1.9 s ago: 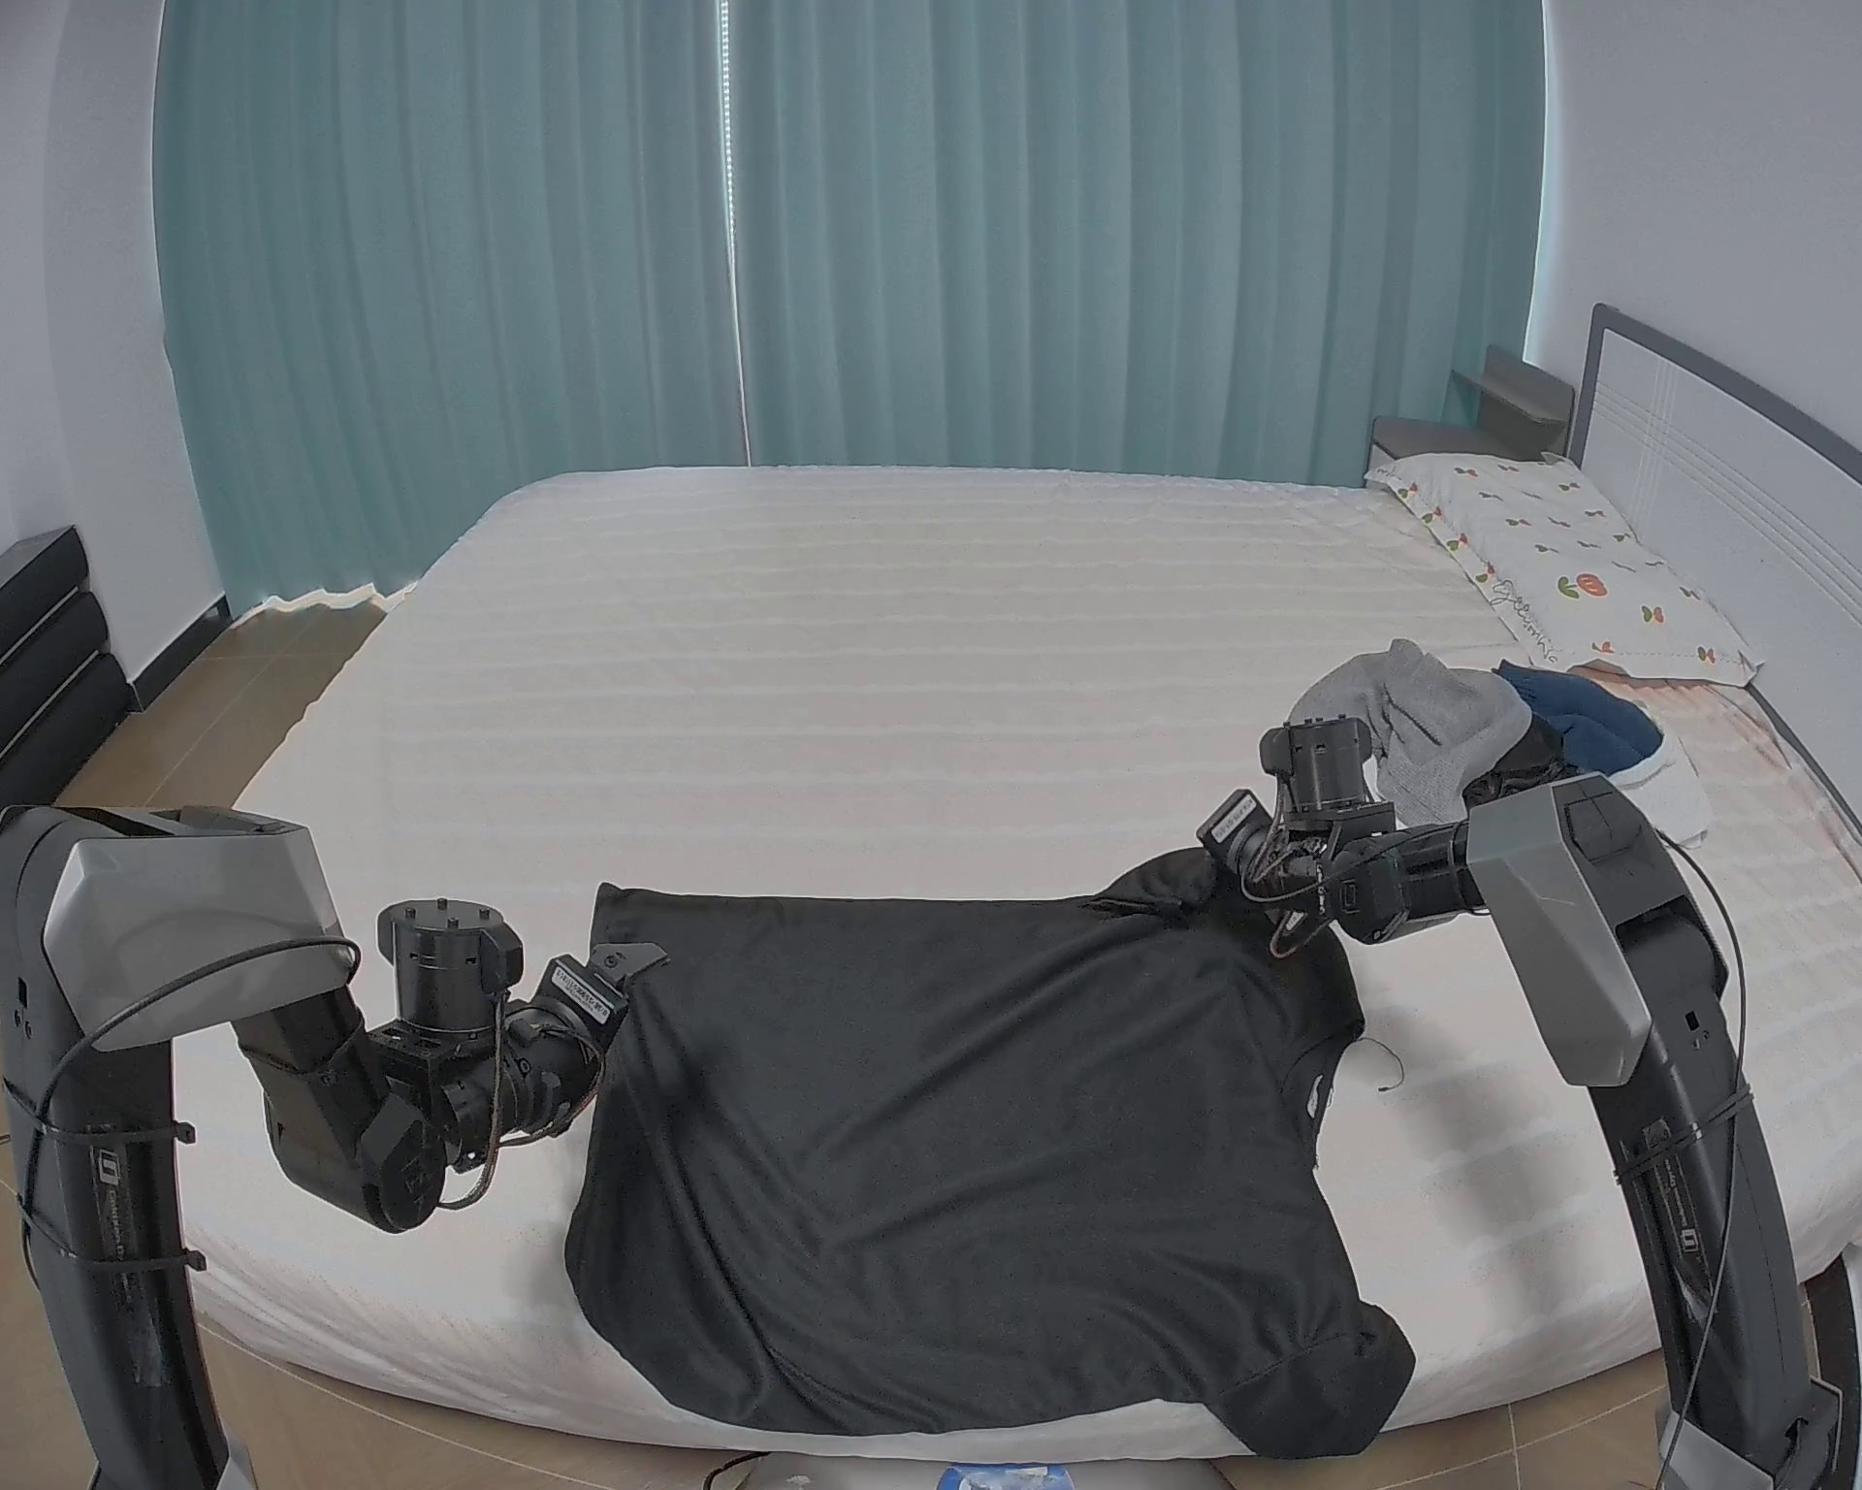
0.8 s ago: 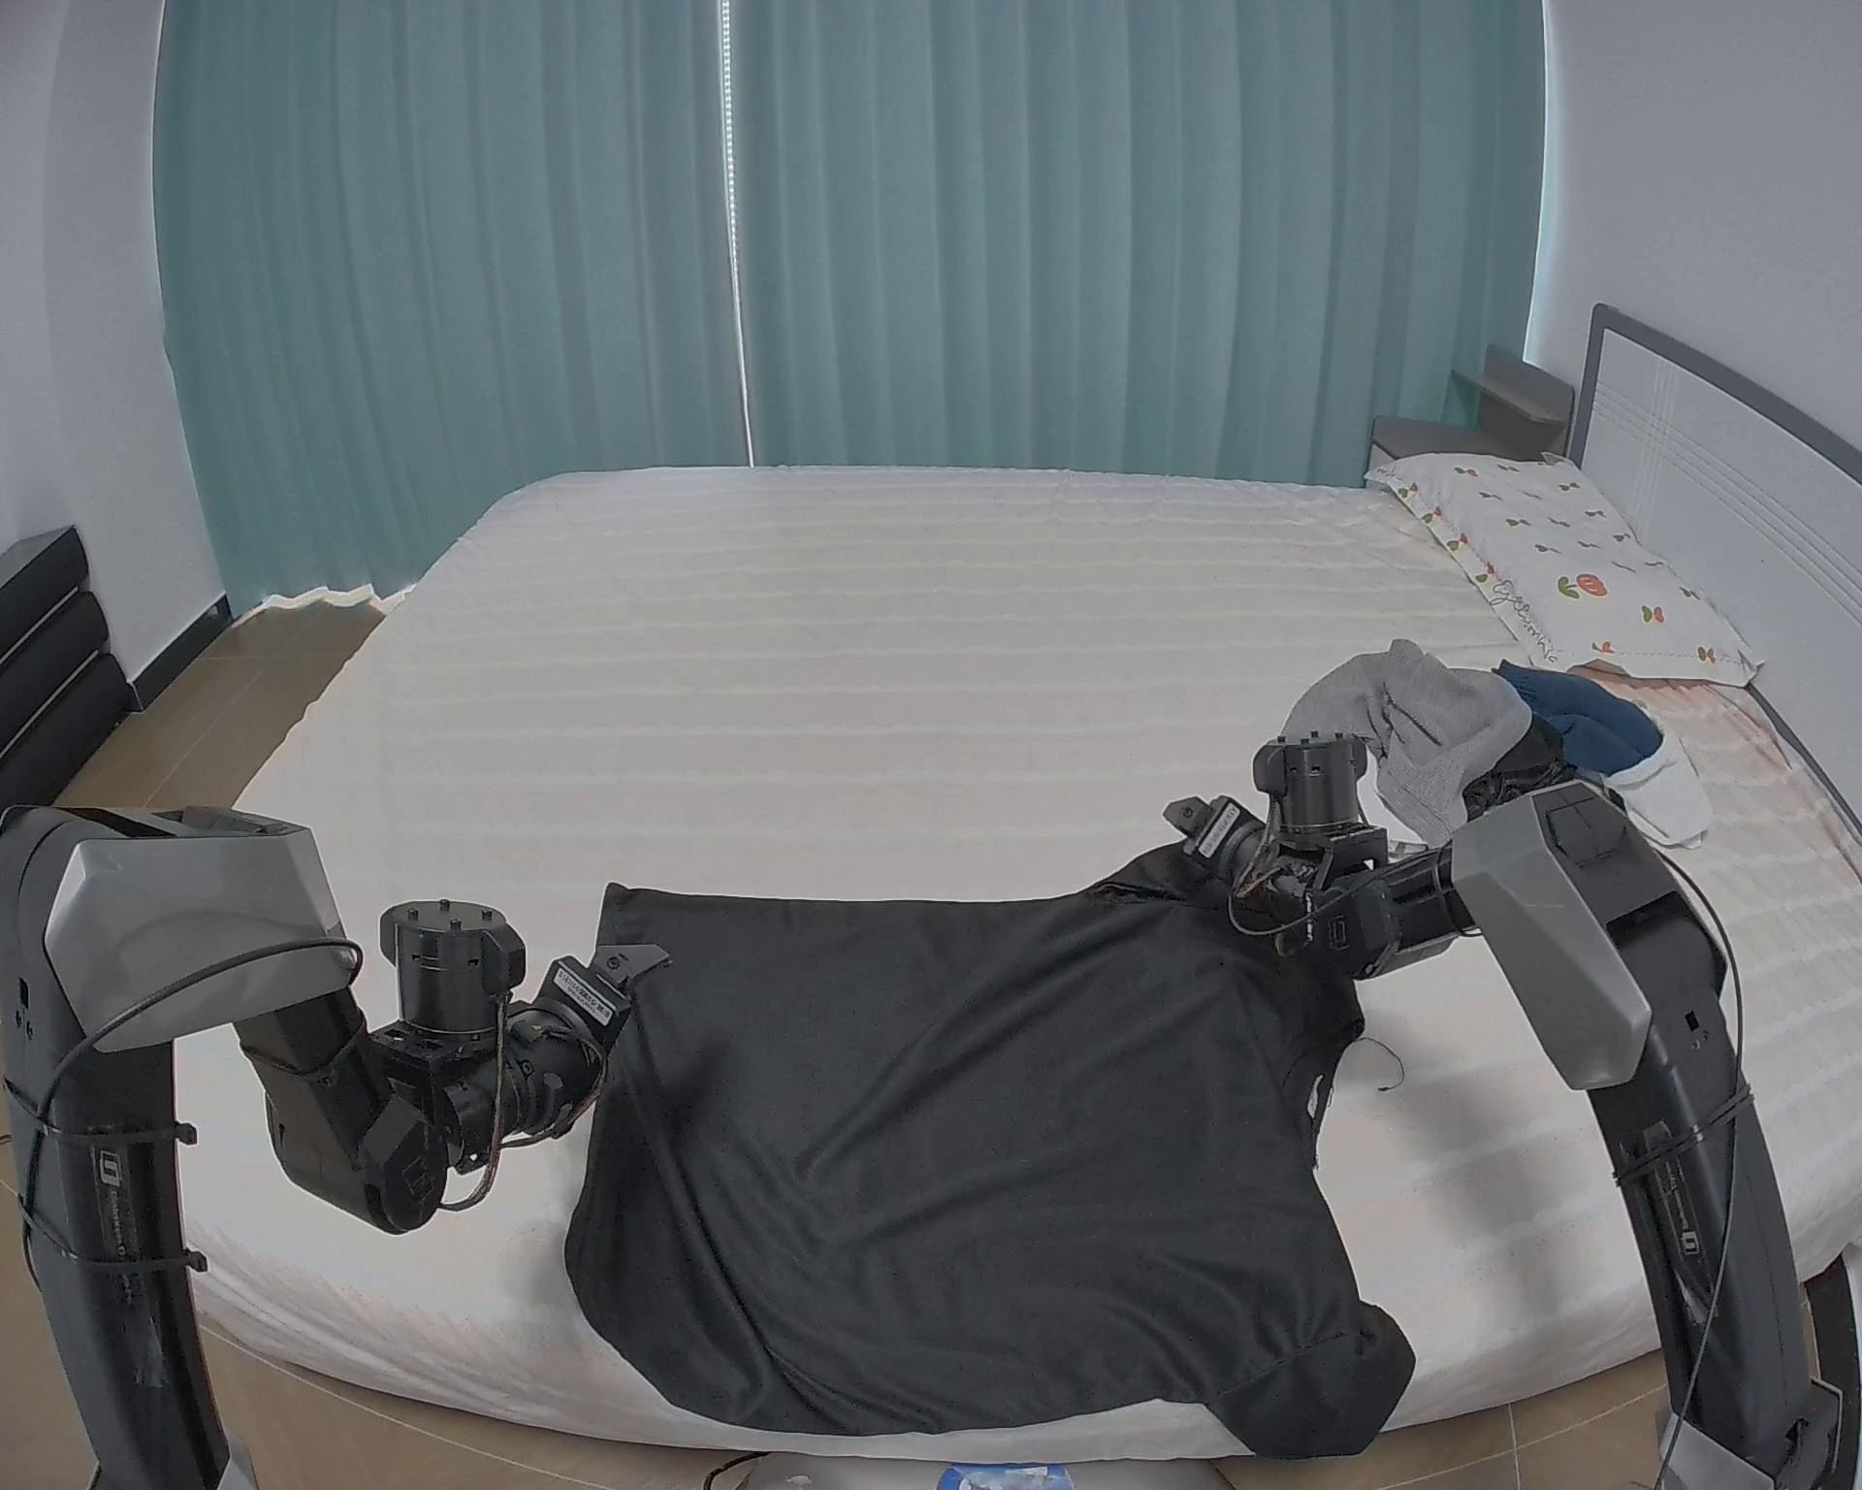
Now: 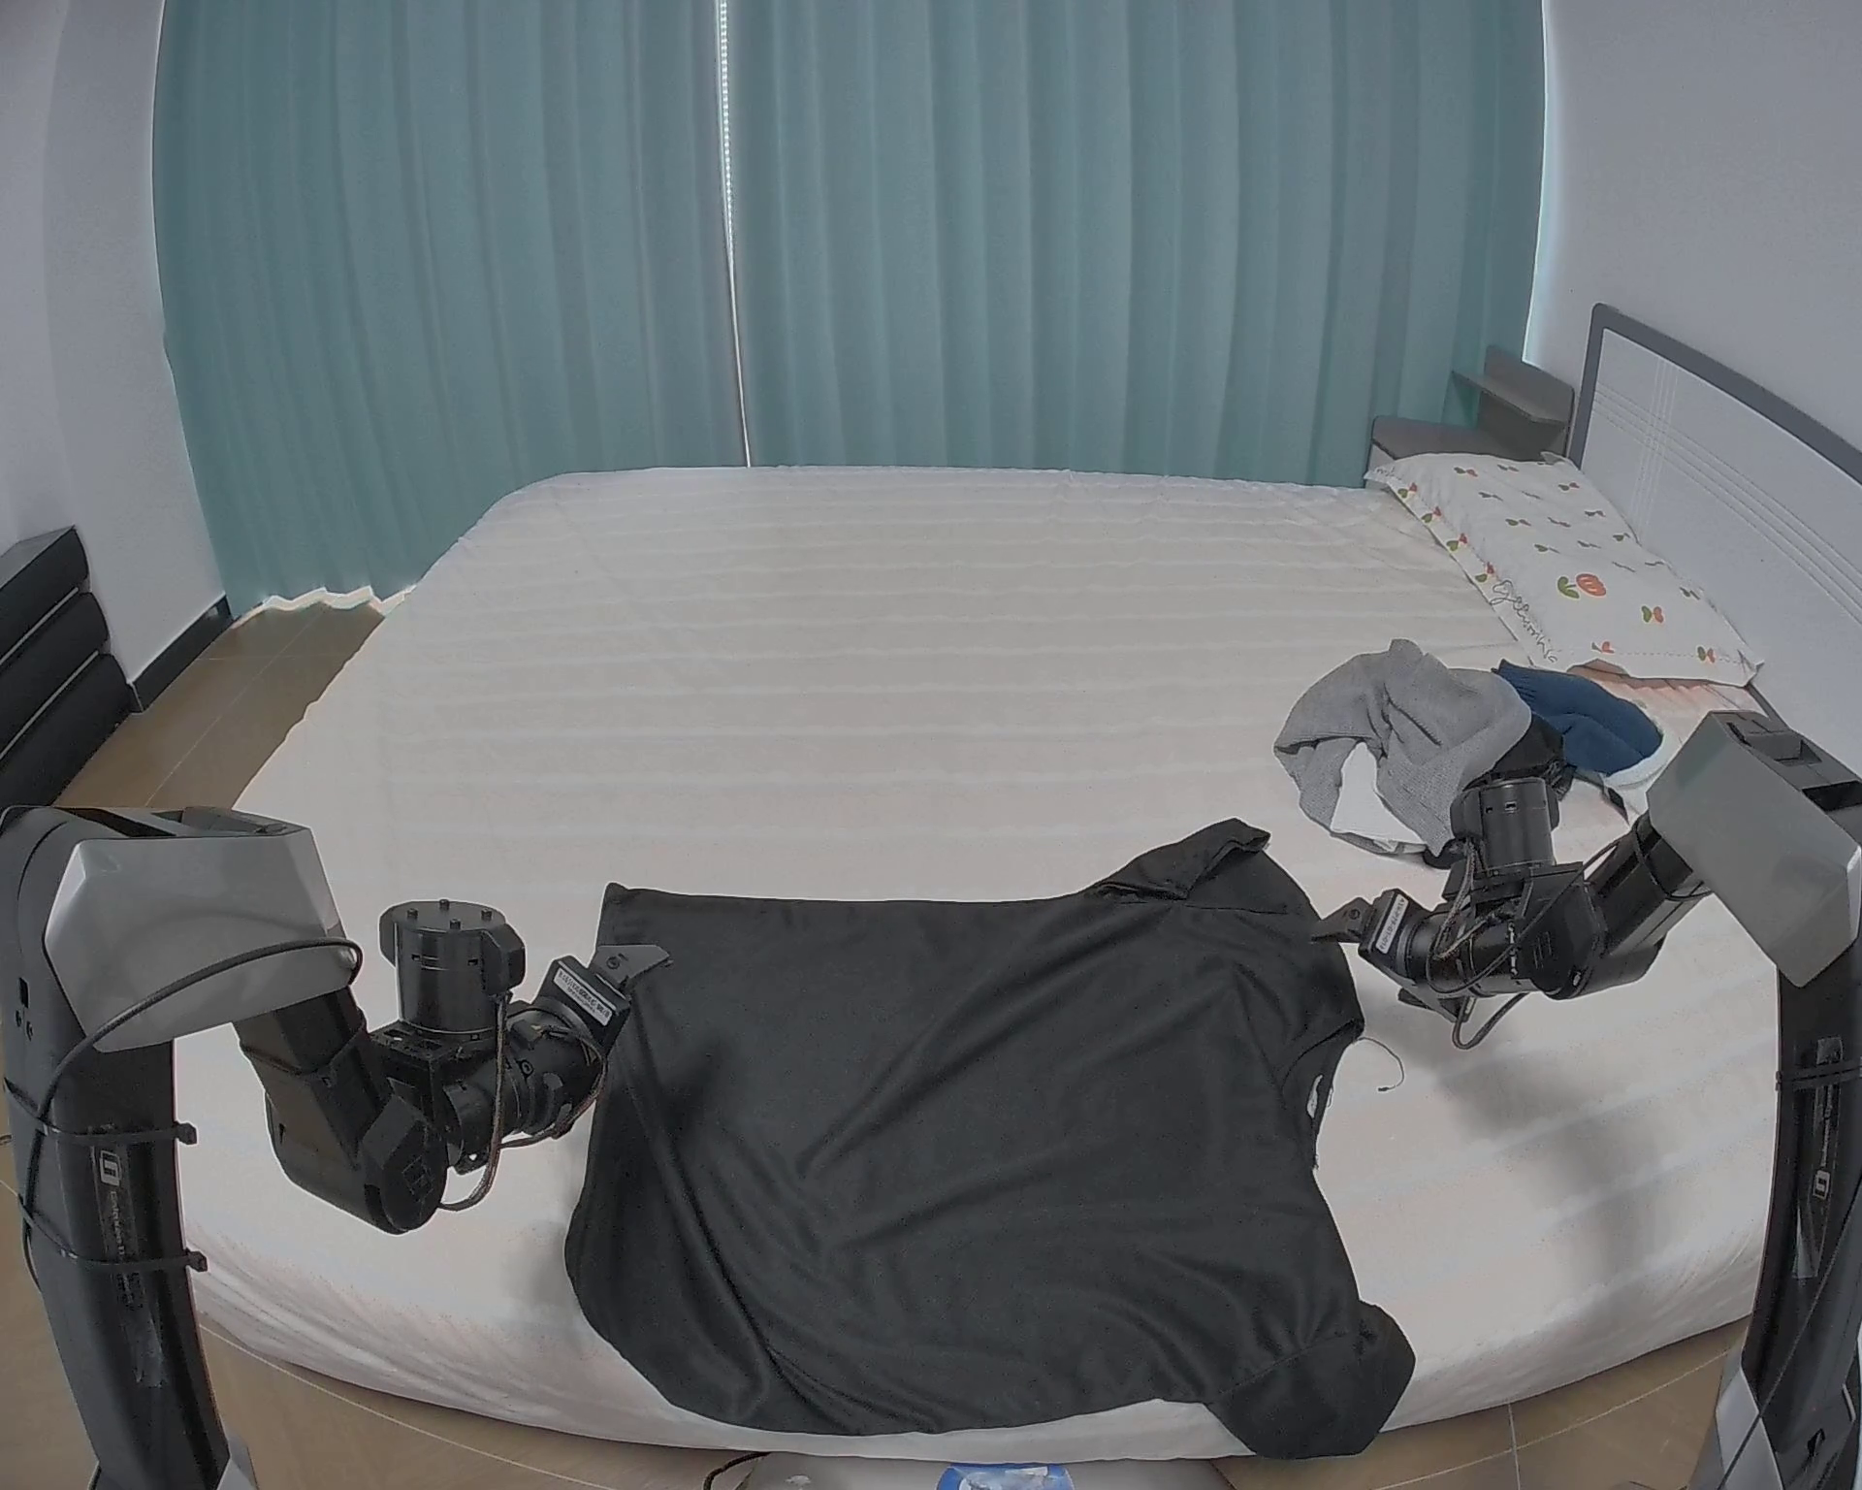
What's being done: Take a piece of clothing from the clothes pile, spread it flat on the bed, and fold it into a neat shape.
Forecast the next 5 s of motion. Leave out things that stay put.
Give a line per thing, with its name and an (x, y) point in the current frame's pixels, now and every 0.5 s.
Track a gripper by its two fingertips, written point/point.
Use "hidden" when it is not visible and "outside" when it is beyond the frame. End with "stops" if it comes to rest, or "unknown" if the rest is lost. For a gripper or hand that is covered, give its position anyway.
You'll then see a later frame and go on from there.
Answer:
black T-shirt: (981, 1155) (981, 1155) (983, 1152) (990, 1148) (992, 1147) (992, 1149) (993, 1148) (995, 1147) (985, 1139) (949, 1151) (926, 1163)
robot's left gripper: (607, 1065)/(661, 961) (607, 1066)/(662, 962) (607, 1066)/(662, 963) (607, 1066)/(662, 963) (599, 1071)/(661, 973) (556, 1153)/(648, 1086) (553, 1219)/(661, 1170) (559, 1267)/(674, 1236) (562, 1263)/(570, 1262) (451, 1286)/(459, 1286) (406, 1262)/(444, 1259)
robot's right gripper: (1318, 924)/(1401, 983) (1299, 945)/(1379, 1004) (1339, 938)/(1343, 941) (1357, 835)/(1362, 838) (1296, 835)/(1374, 887) (1321, 913)/(1399, 983) (1349, 996)/(1415, 1083) (1363, 1042)/(1424, 1131) (1379, 1034)/(1438, 1124) (1382, 1029)/(1441, 1119) (1324, 1045)/(1389, 1128)

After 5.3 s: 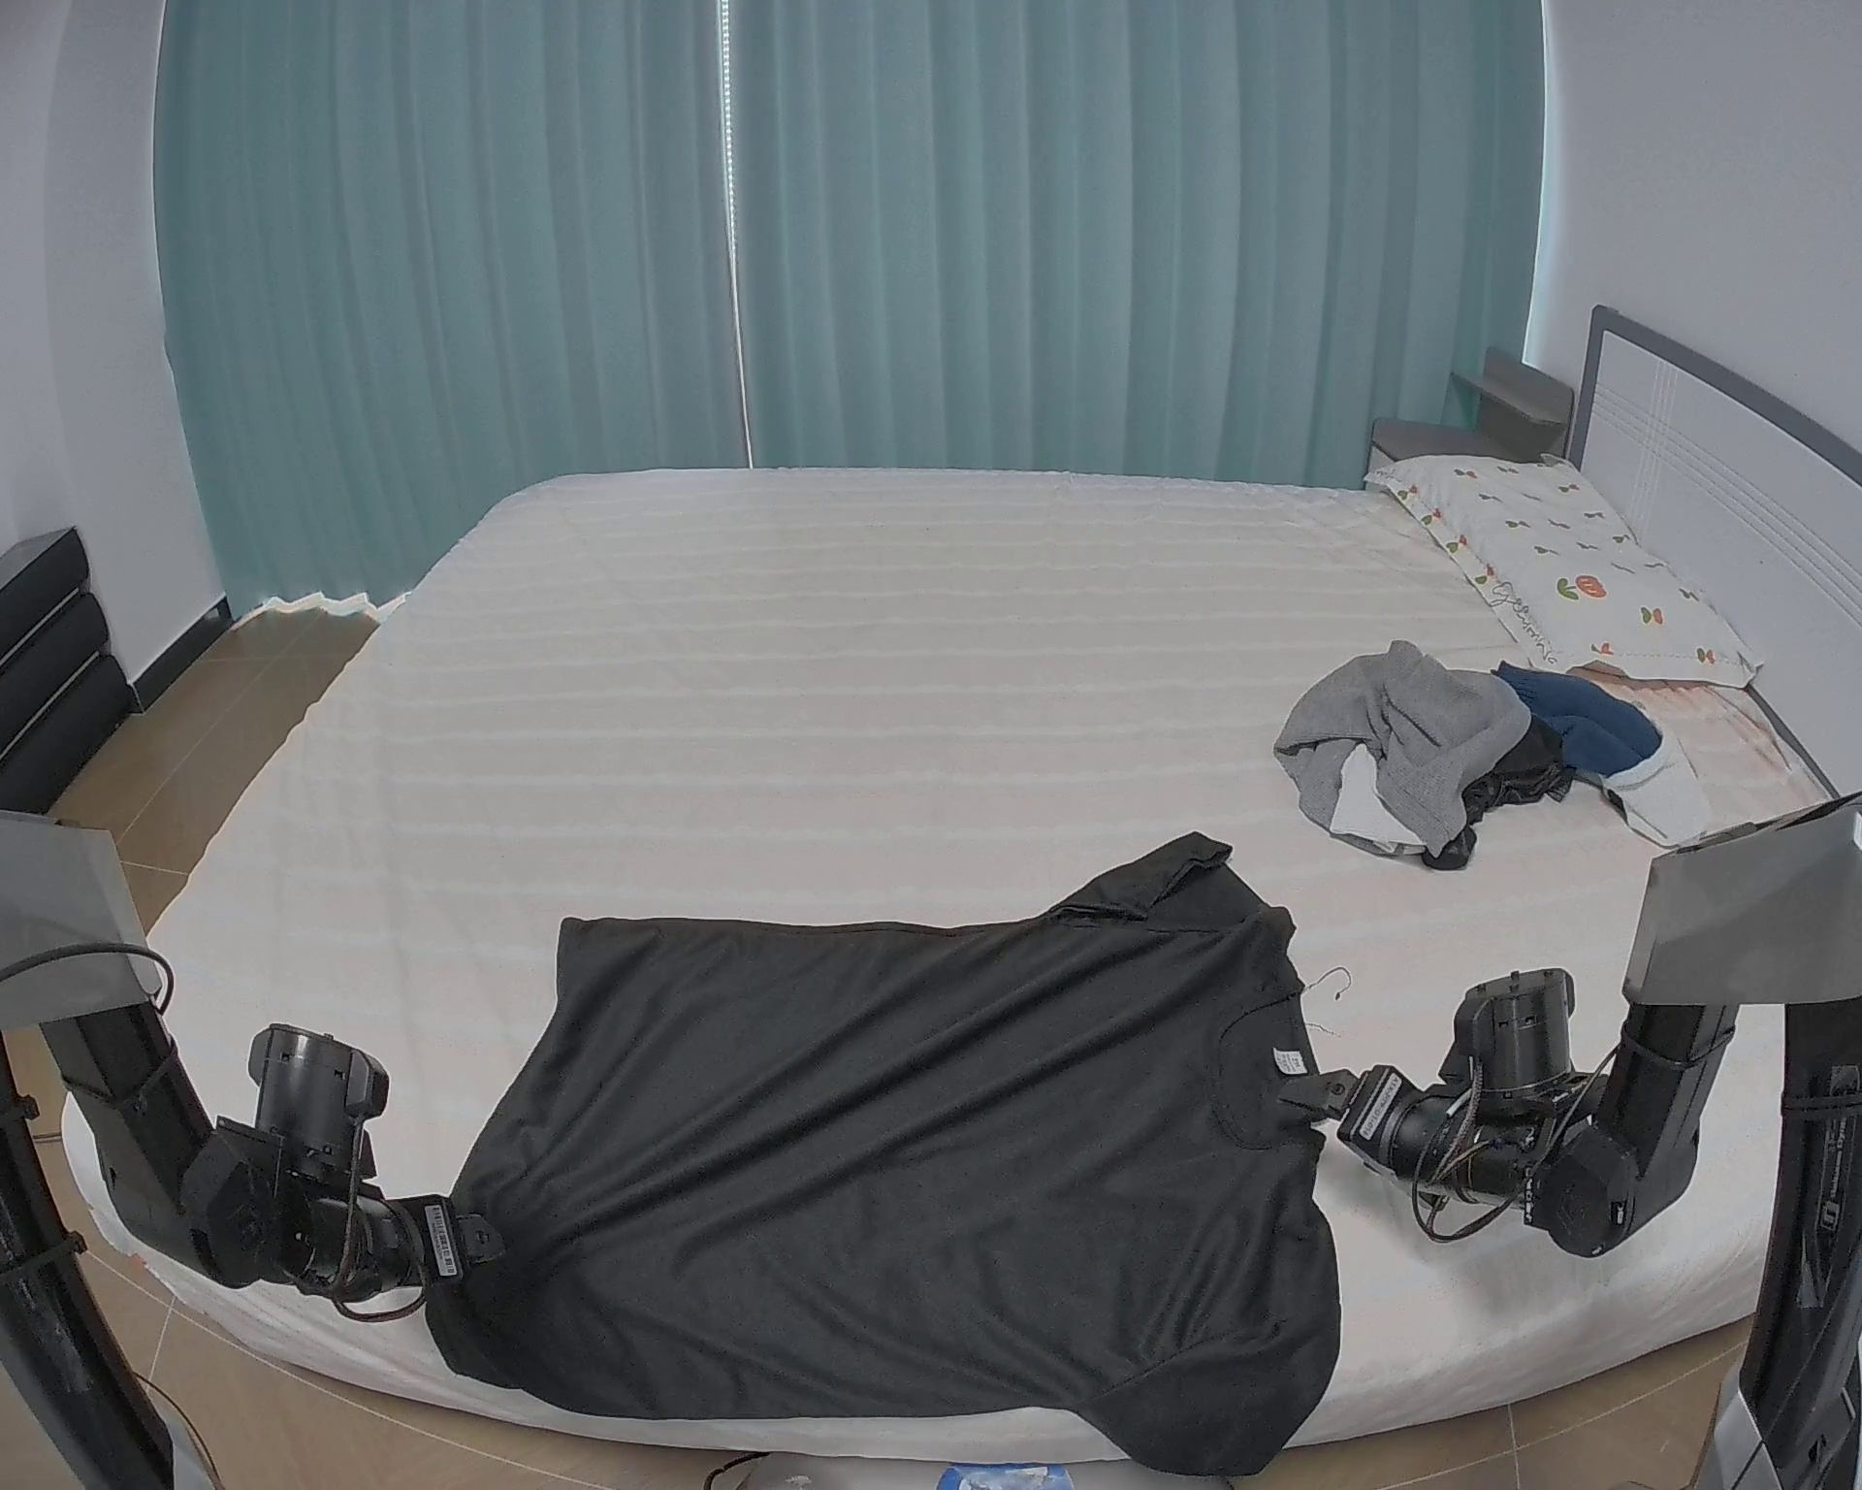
black T-shirt: (922, 1167) (922, 1167) (922, 1167) (922, 1167) (917, 1165) (893, 1157) (871, 1150) (861, 1150) (862, 1150) (869, 1151) (896, 1153)
robot's left gripper: (370, 1260)/(493, 1247) (438, 1190)/(546, 1146) (481, 1096)/(583, 1048) (525, 1074)/(621, 1029) (525, 1036)/(531, 1033) (472, 976)/(477, 972) (444, 959)/(449, 955) (428, 979)/(452, 959) (404, 1007)/(484, 939) (410, 1025)/(493, 957) (416, 1027)/(500, 959)
robot's right gripper: (1291, 1079)/(1370, 1145) (1288, 1087)/(1366, 1153) (1293, 1081)/(1366, 1150) (1293, 1105)/(1365, 1170) (1298, 1108)/(1368, 1174) (1320, 1073)/(1380, 1150) (1320, 1055)/(1379, 1133) (1257, 1110)/(1338, 1164) (1258, 1145)/(1290, 1158) (1338, 1148)/(1344, 1151) (1379, 1146)/(1384, 1148)

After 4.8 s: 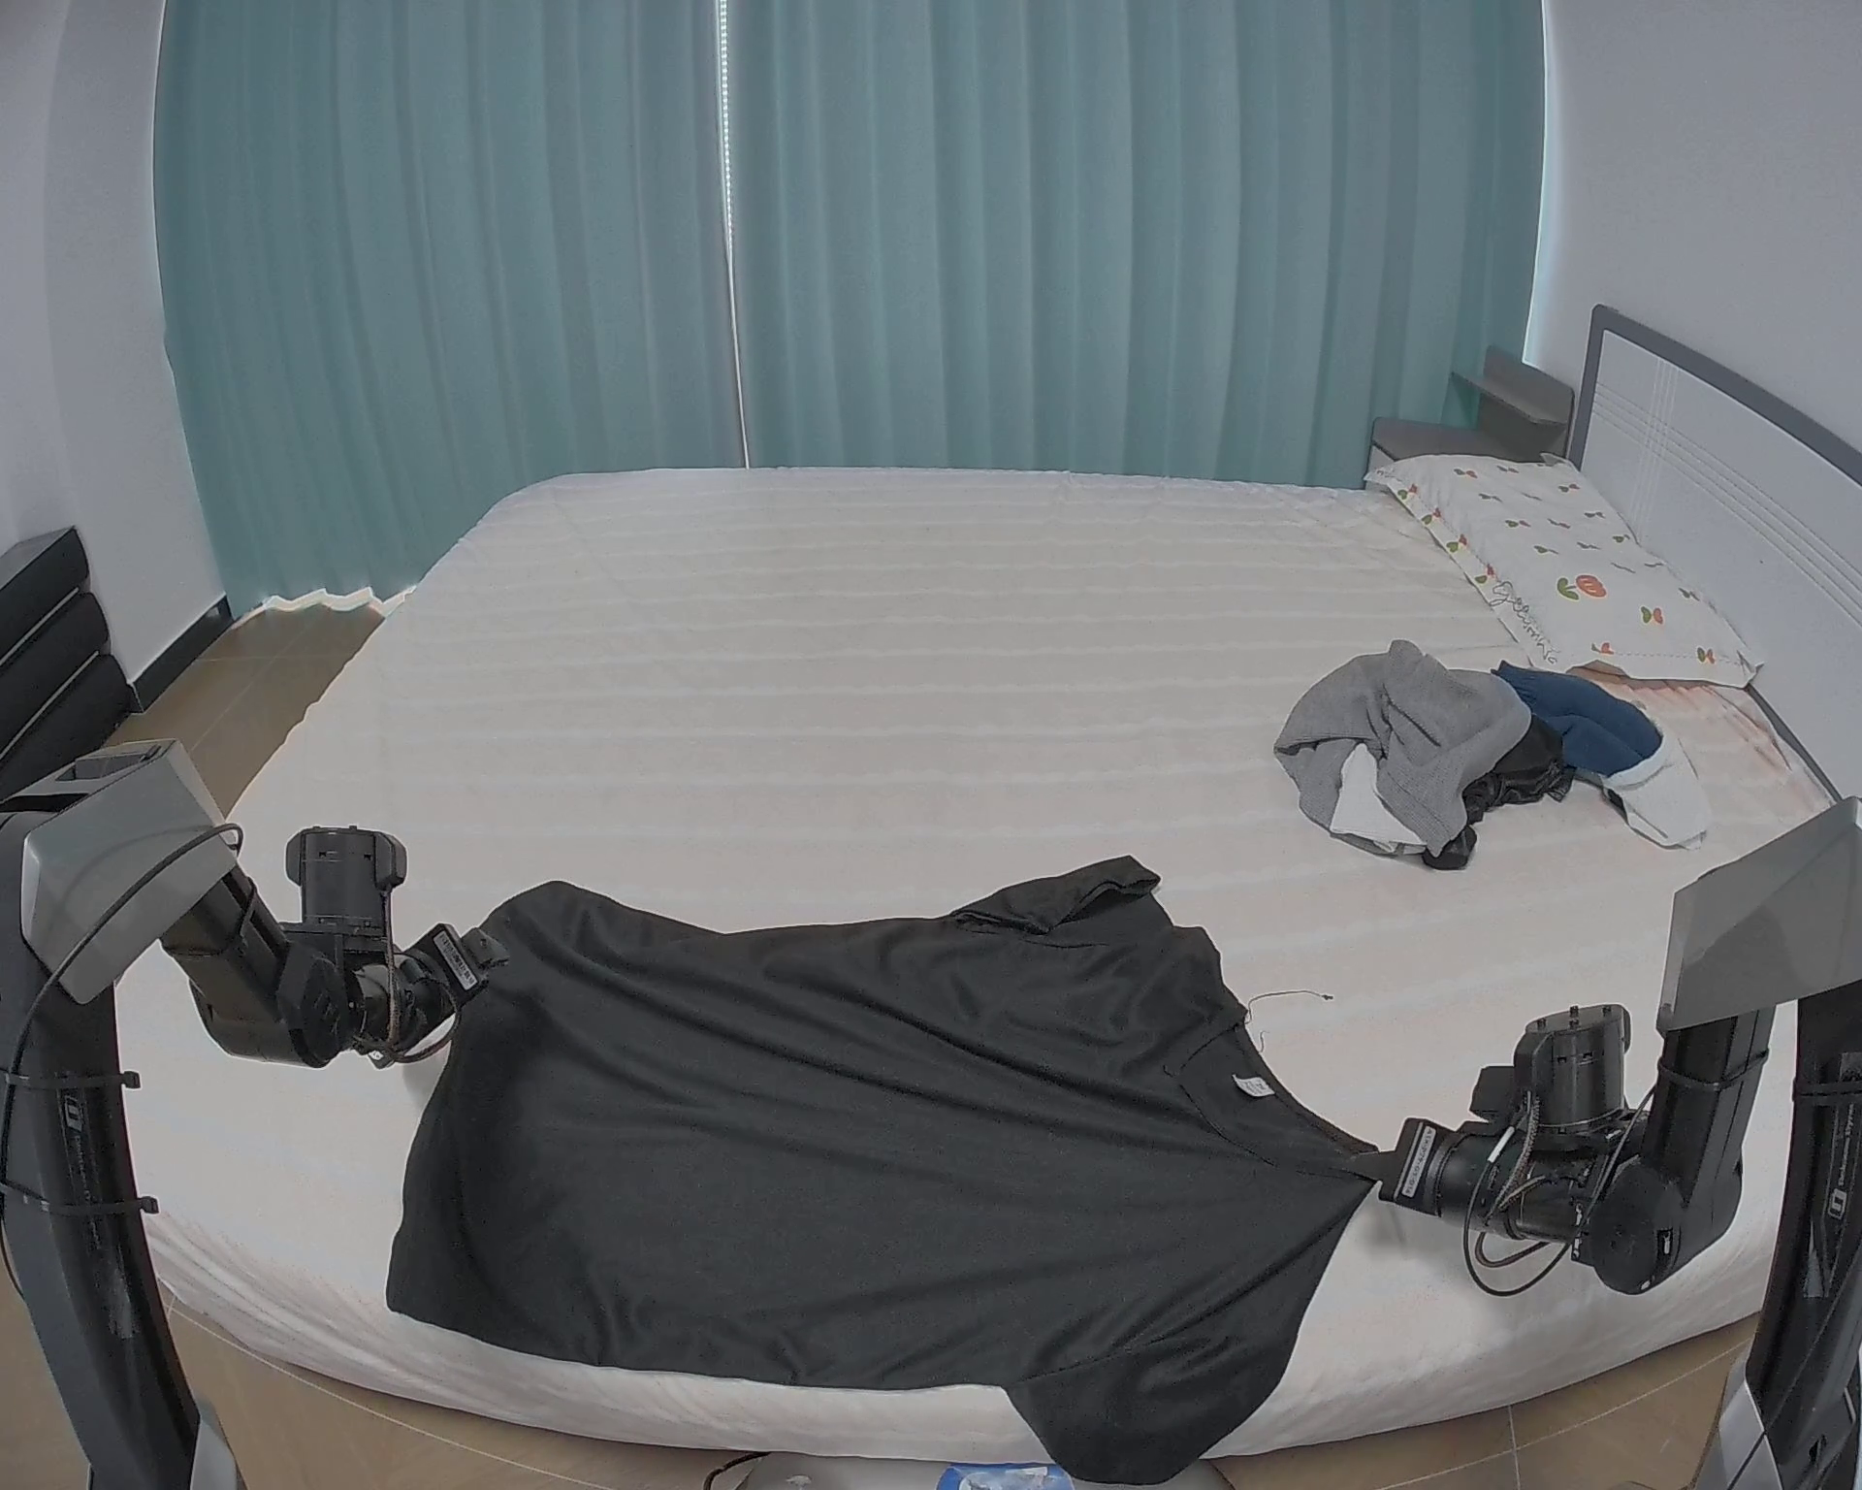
black T-shirt: (876, 1152) (927, 1155) (972, 1157) (989, 1158) (989, 1158) (989, 1158) (995, 1152) (1005, 1143) stops
robot's left gripper: (416, 1028)/(500, 960) (420, 1038)/(505, 970) (439, 1056)/(528, 988) (455, 1062)/(544, 993) (486, 1084)/(568, 1006) (499, 1110)/(580, 1031) (499, 1113)/(580, 1035) (500, 1111)/(581, 1034) (501, 999)/(572, 913) (561, 940)/(634, 860) (623, 934)/(688, 877)
robot's right gripper: (1365, 1149)/(1370, 1151) (1438, 1135)/(1443, 1137) (1506, 1121)/(1511, 1123) (1432, 1030)/(1515, 1059) (1327, 895)/(1408, 942) (1216, 909)/(1297, 951) (1262, 923)/(1272, 929) (1304, 848)/(1308, 851) (1352, 820)/(1356, 824) (1374, 816)/(1378, 820) (1369, 831)/(1373, 834)

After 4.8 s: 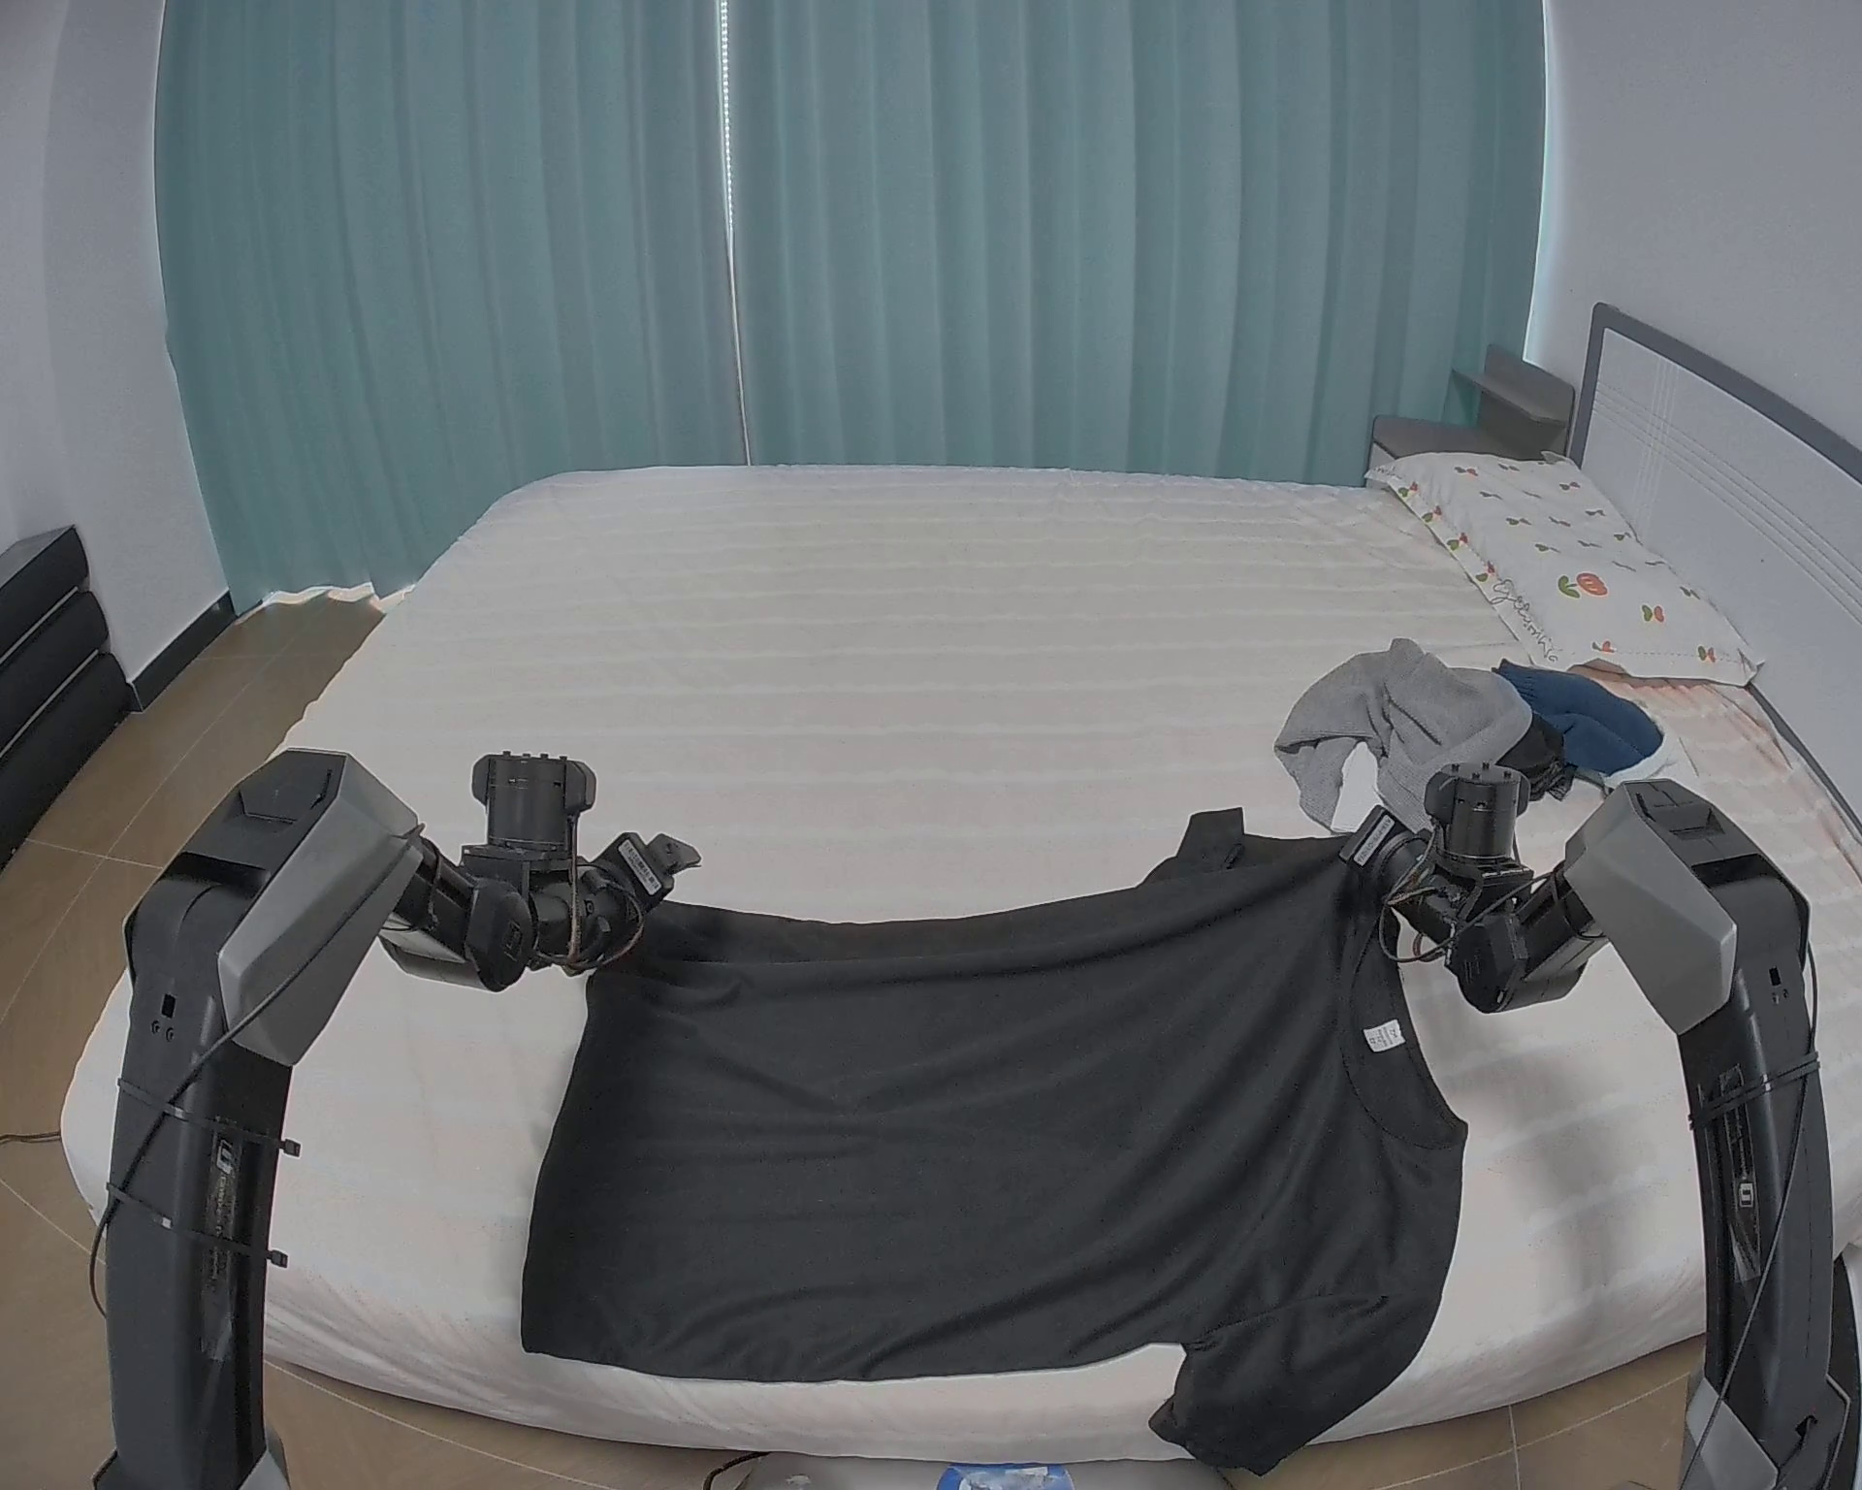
black T-shirt: (1012, 1132) (1012, 1132) (1007, 1088) (1004, 1097) (1004, 1101) (1004, 1103) (1003, 1094) (1002, 1078) (1001, 1062) stops
robot's left gripper: (610, 933)/(689, 862) (643, 909)/(649, 905) (600, 843)/(604, 838) (607, 863)/(610, 858) (576, 916)/(645, 841) (537, 964)/(608, 884) (523, 1113)/(597, 1026) (524, 1205)/(606, 1130) (528, 1241)/(625, 1182) (547, 1240)/(593, 1215) (531, 1257)/(537, 1255)
robot's right gripper: (1371, 828)/(1375, 832) (1368, 831)/(1372, 834) (1371, 778)/(1375, 782) (1349, 805)/(1353, 809) (1321, 790)/(1390, 849) (1356, 849)/(1430, 914) (1386, 1014)/(1460, 1082) (1389, 1137)/(1454, 1210) (1385, 1148)/(1451, 1220) stops

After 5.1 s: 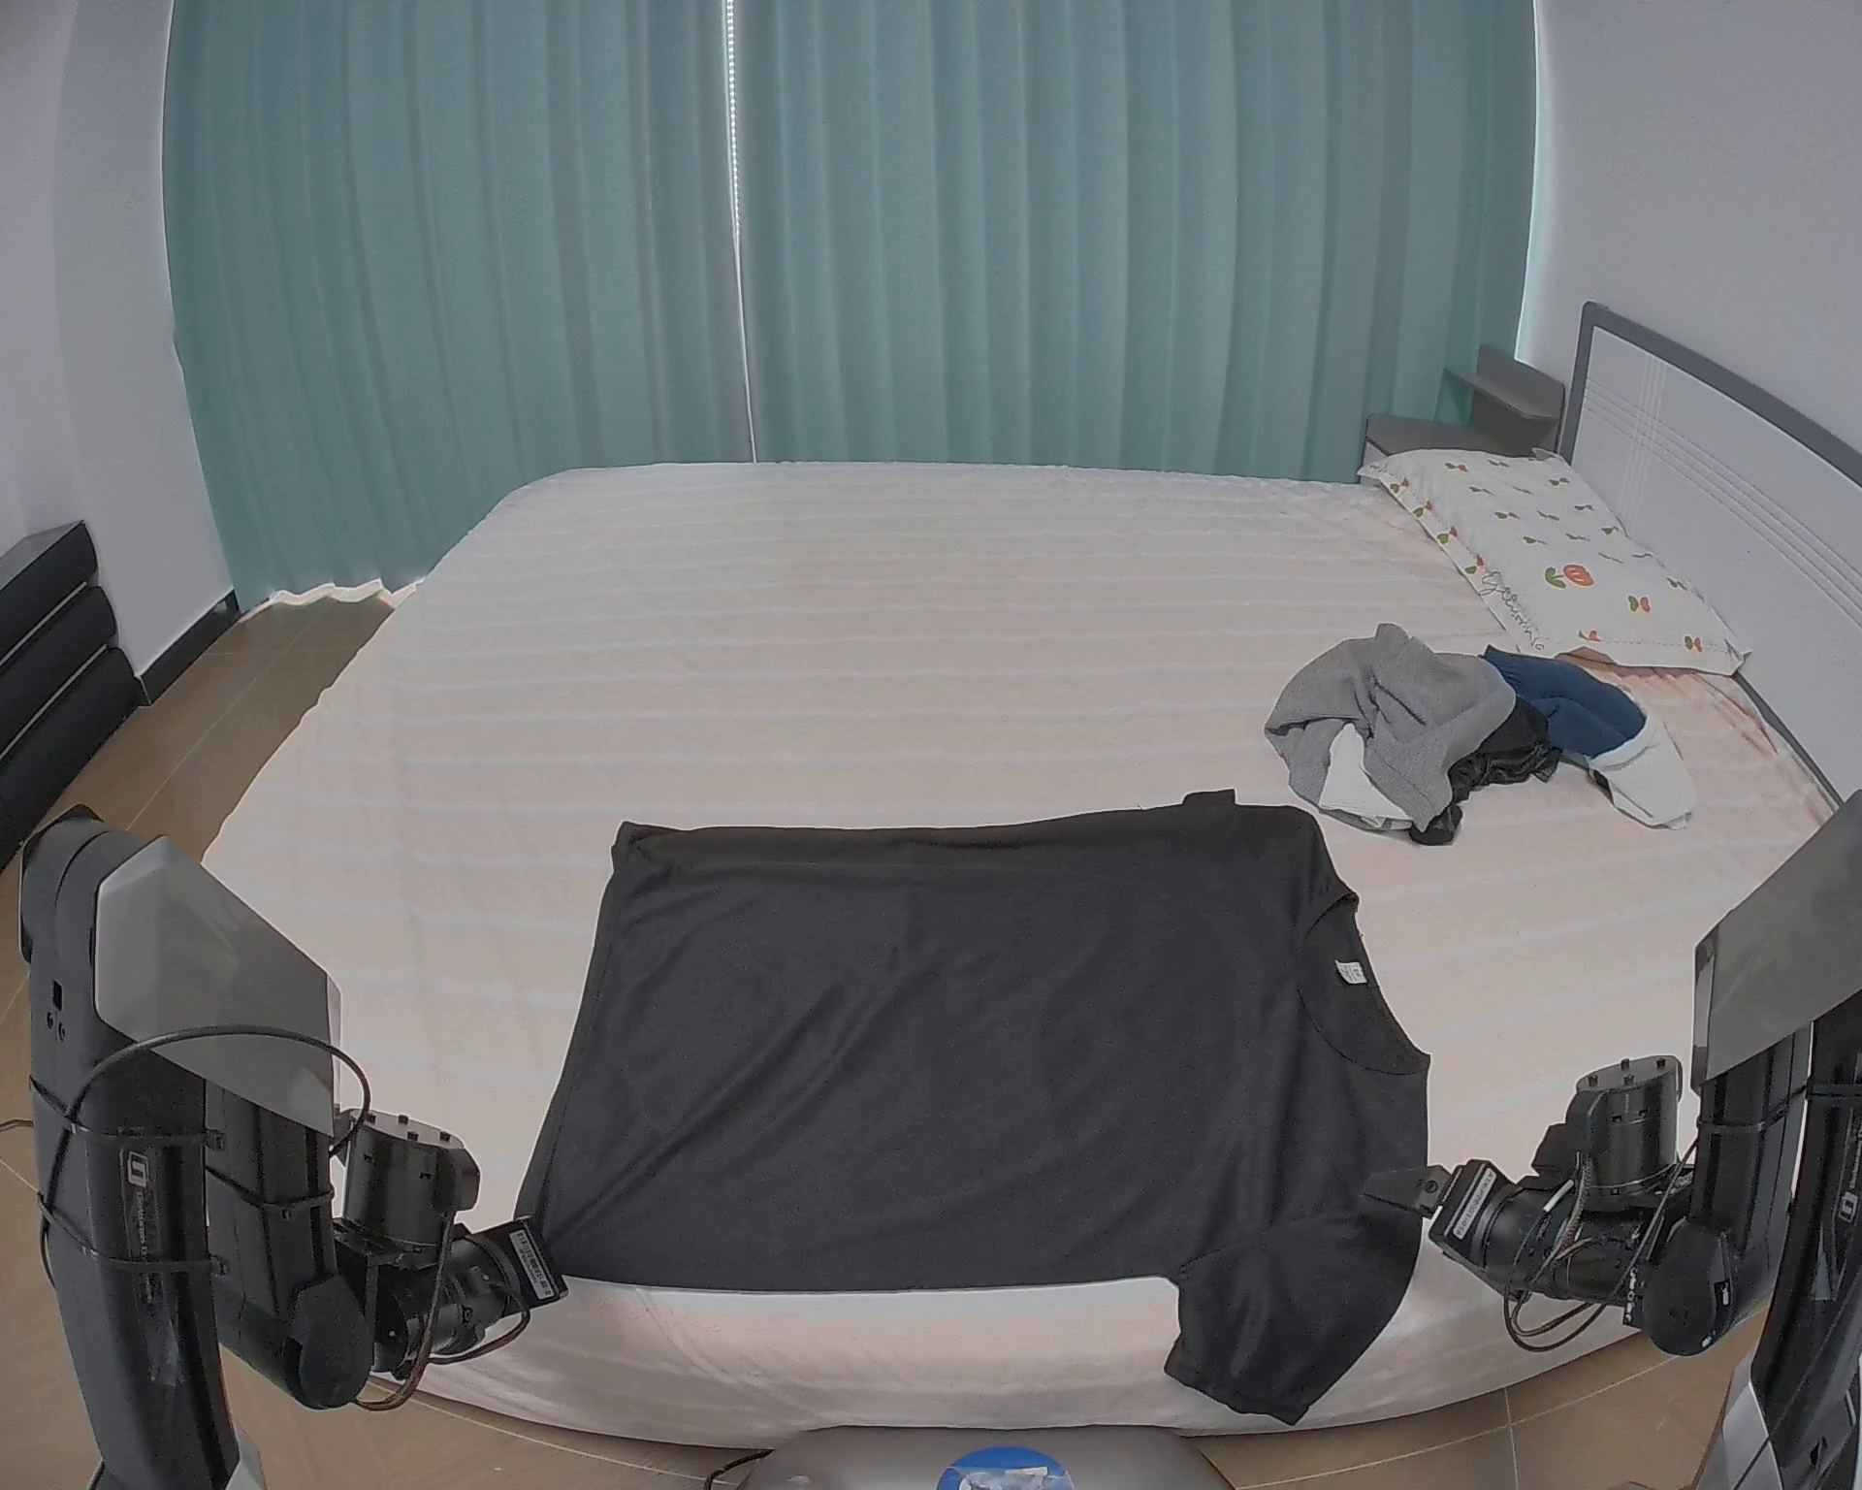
black T-shirt: (995, 1062) (995, 1062) (995, 1062) (995, 1060) (995, 1059) (995, 1059) (995, 1059) (995, 1059) (995, 1059) (1001, 1071) (1007, 1101)
robot's left gripper: (524, 1261)/(531, 1258) (520, 1260)/(526, 1258) (529, 1264)/(535, 1262) (529, 1262)/(535, 1260) (530, 1261)/(536, 1259) (532, 1263)/(538, 1261) (533, 1262)/(539, 1260) (534, 1262)/(540, 1259) (530, 1262)/(536, 1259) (514, 1275)/(521, 1274) (501, 1336)/(508, 1335)
robot's right gripper: (1375, 1173)/(1450, 1235) (1351, 1212)/(1437, 1255) (1311, 1259)/(1402, 1283) (1384, 1248)/(1396, 1252) (1419, 1179)/(1423, 1181) (1355, 1203)/(1433, 1234) (1348, 1225)/(1429, 1243) (1376, 1226)/(1410, 1234) (1420, 1224)/(1425, 1225) (1455, 1258)/(1459, 1258) (1497, 1274)/(1501, 1274)

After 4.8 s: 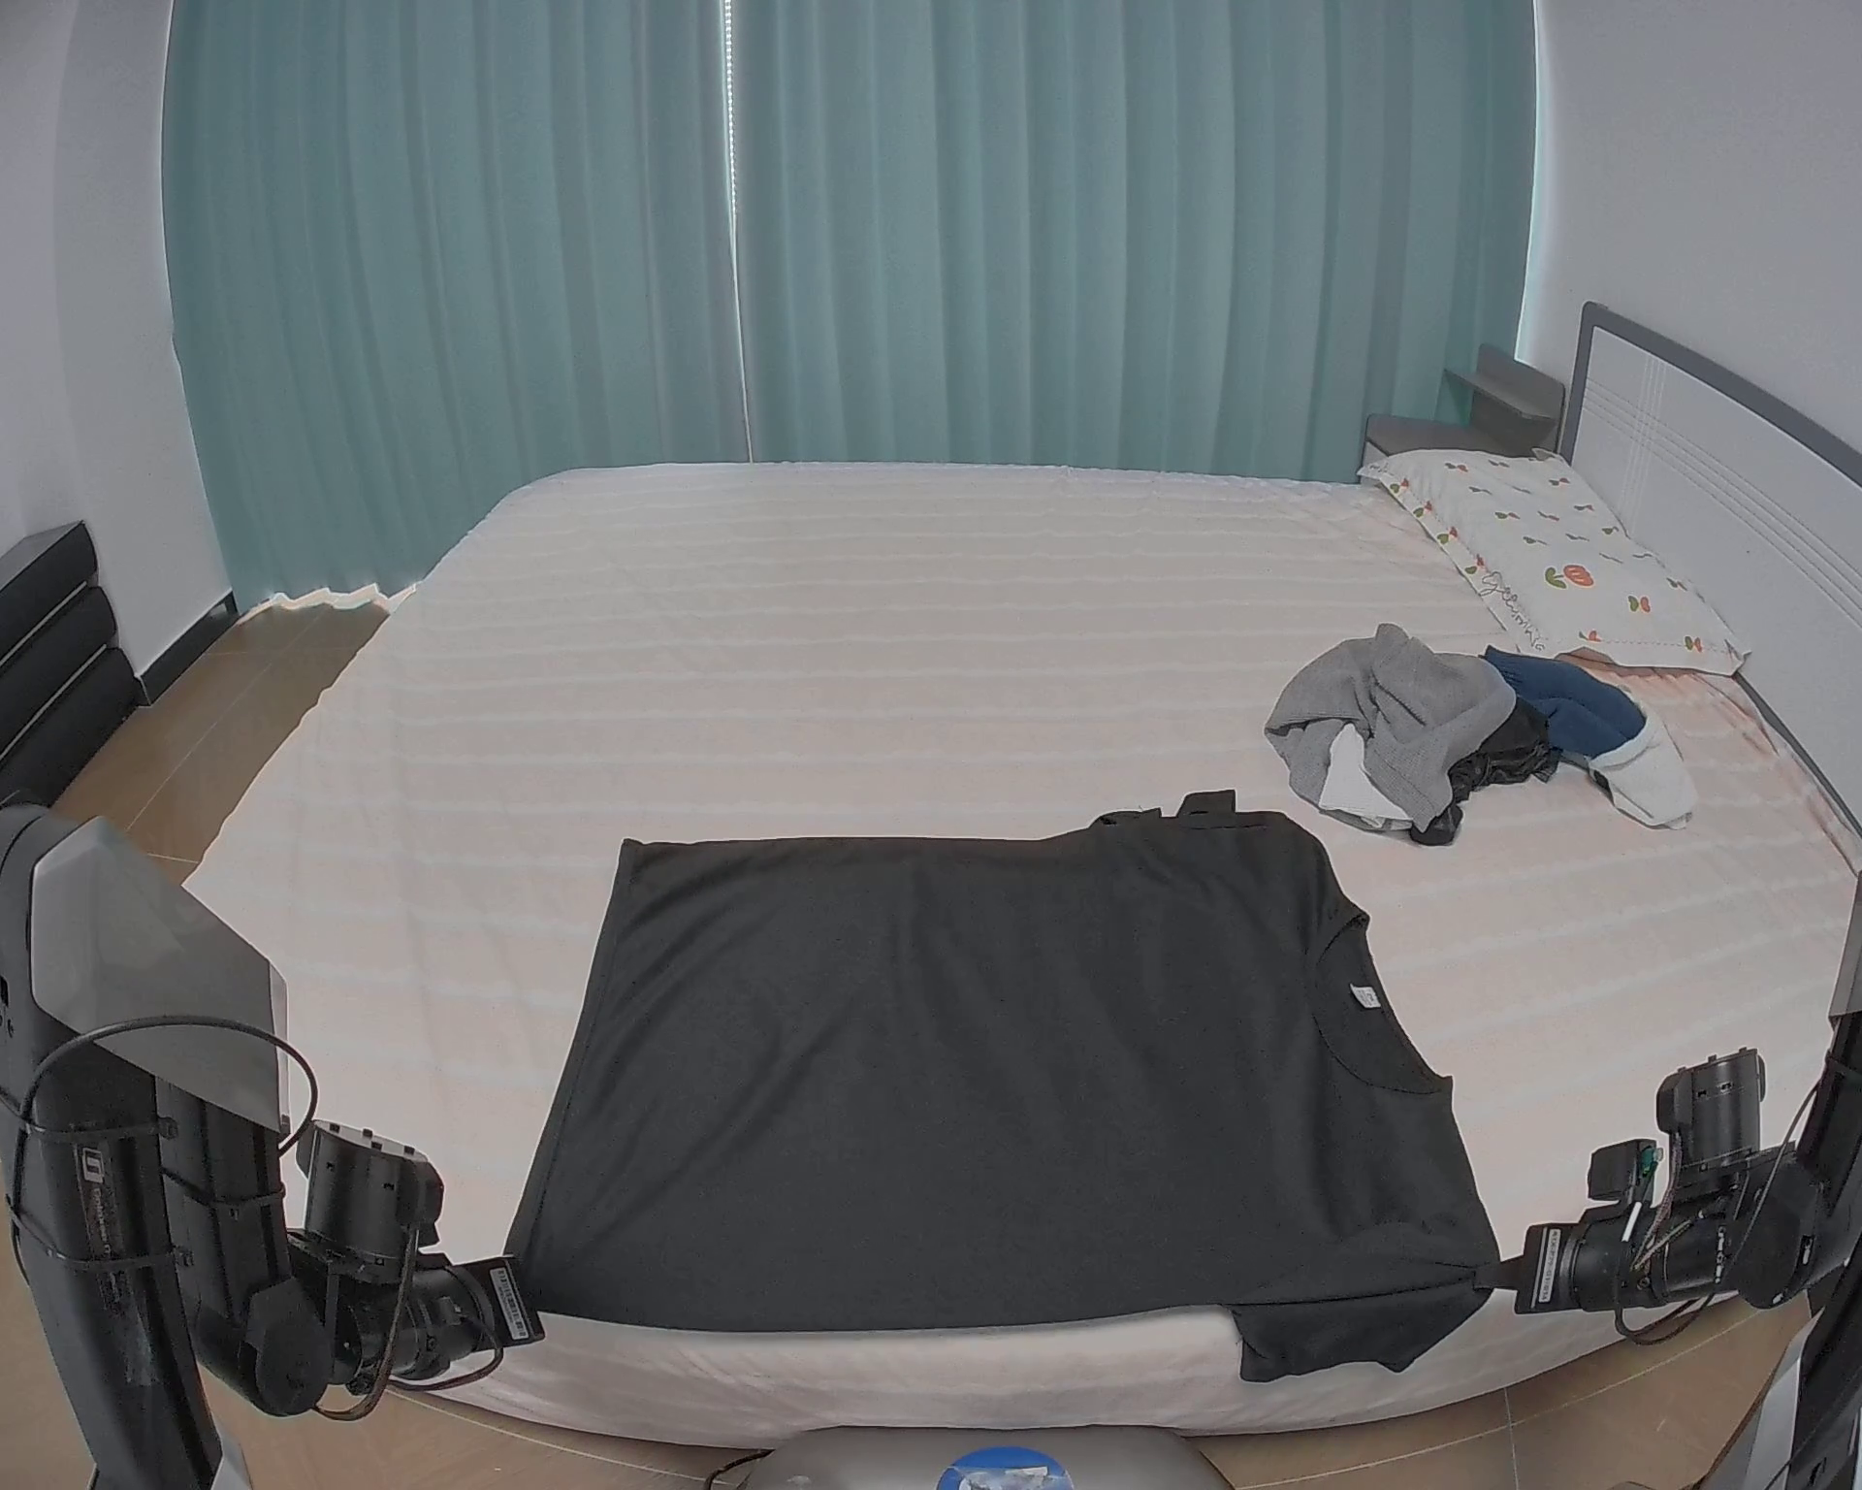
black T-shirt: (1007, 1088) (1009, 1121) (1011, 1153) (1015, 1171) (1013, 1136) (1006, 1108) (1005, 1103) (1001, 1091) stops
robot's left gripper: (509, 1298)/(516, 1297) (490, 1372)/(497, 1372) (476, 1413)/(483, 1414) (476, 1400)/(483, 1402) (482, 1214)/(488, 1212) (478, 1199)/(485, 1197) (467, 1201)/(474, 1199) (488, 1137)/(494, 1134) (522, 1120)/(528, 1117) (541, 1124)/(546, 1120) (550, 1127)/(569, 1113)
robot's right gripper: (1486, 1264)/(1490, 1264) (1507, 1293)/(1512, 1293) (1524, 1323)/(1529, 1322) (1532, 1325)/(1537, 1324) (1543, 1216)/(1548, 1216) (1545, 1209)/(1549, 1209) (1544, 1241)/(1549, 1240) (1523, 1151)/(1528, 1151) (1459, 1063)/(1464, 1063) (1418, 1029)/(1423, 1030) (1386, 1038)/(1406, 1043)

